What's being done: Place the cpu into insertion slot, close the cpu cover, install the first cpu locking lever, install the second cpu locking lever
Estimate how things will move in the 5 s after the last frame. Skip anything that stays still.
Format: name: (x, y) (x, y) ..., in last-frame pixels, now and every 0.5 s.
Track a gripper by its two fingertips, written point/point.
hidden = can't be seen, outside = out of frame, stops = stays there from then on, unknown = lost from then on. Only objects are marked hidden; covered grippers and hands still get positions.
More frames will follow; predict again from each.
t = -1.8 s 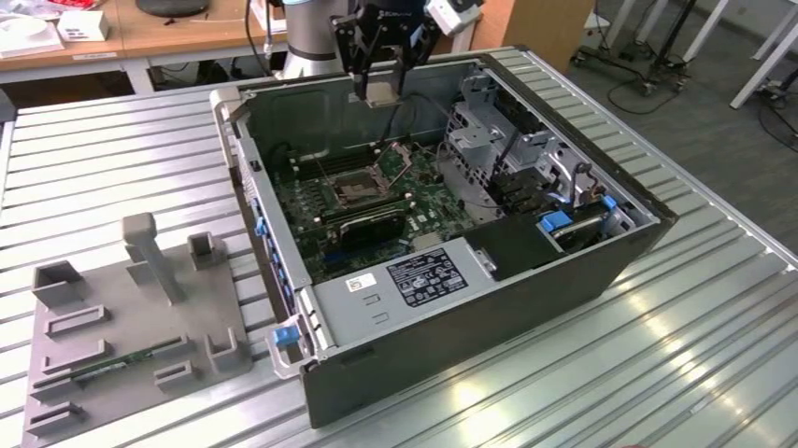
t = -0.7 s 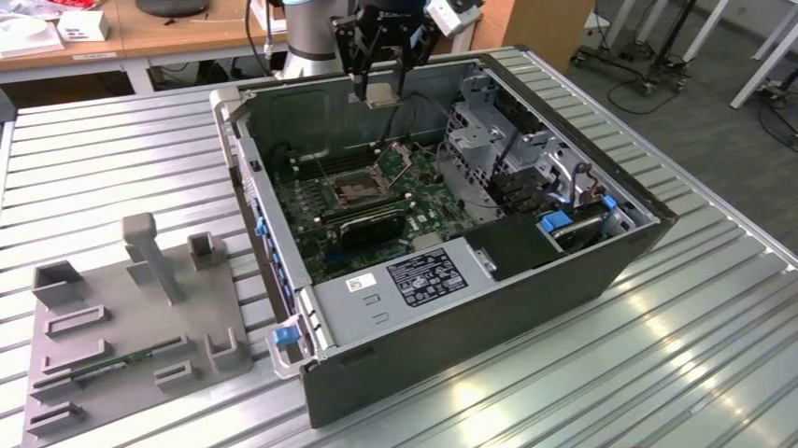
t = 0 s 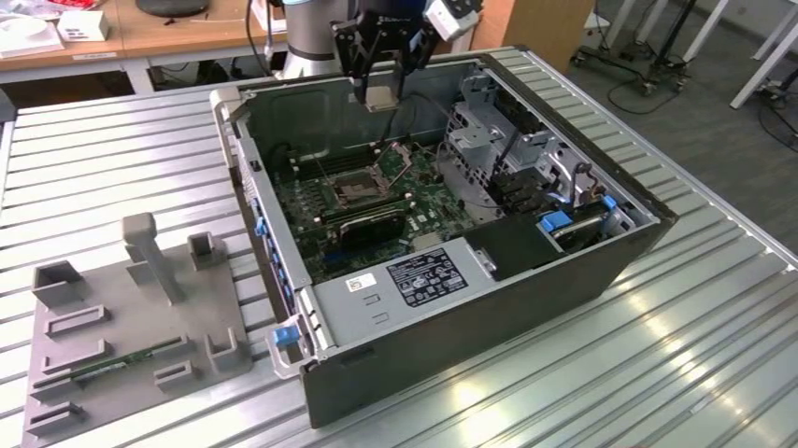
silver CPU chip: (380, 98) (380, 103) (379, 107) (378, 113) (376, 117) (374, 119) (374, 121) (373, 123) (372, 125) (372, 127) (369, 131)
gripper: (393, 101)/(363, 105) (393, 105)/(363, 110) (392, 110)/(363, 114) (391, 113)/(362, 118) (389, 119)/(360, 123) (387, 121)/(358, 126) (387, 123)/(358, 128) (385, 128)/(357, 133) stops

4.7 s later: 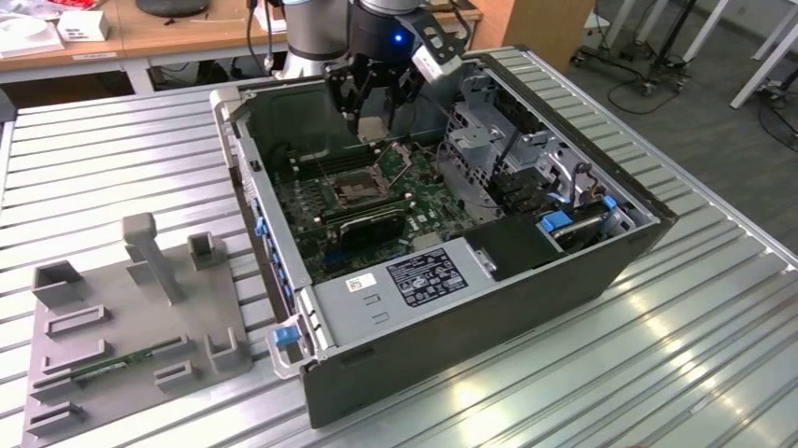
silver CPU chip: (372, 128) (367, 133) (363, 138) (360, 141) stops
gripper: (385, 130)/(356, 135) (381, 133)/(353, 139) (375, 137)/(347, 142) (372, 142)/(344, 148) stops

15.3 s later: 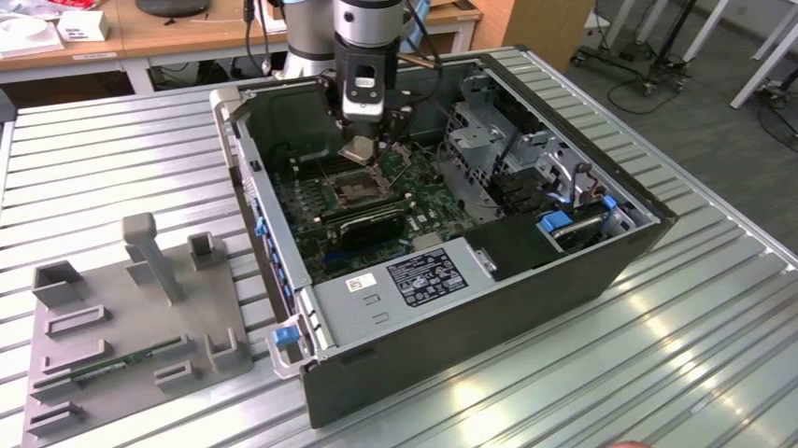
gripper: (379, 159)/(354, 147) (379, 160)/(355, 147) (379, 163)/(357, 148) (378, 165)/(359, 149) (378, 167)/(360, 150) (378, 169)/(362, 151) (377, 171)/(364, 152) (377, 172)/(365, 153) (377, 172)/(365, 153) (376, 175)/(365, 156) (376, 179)/(365, 160)

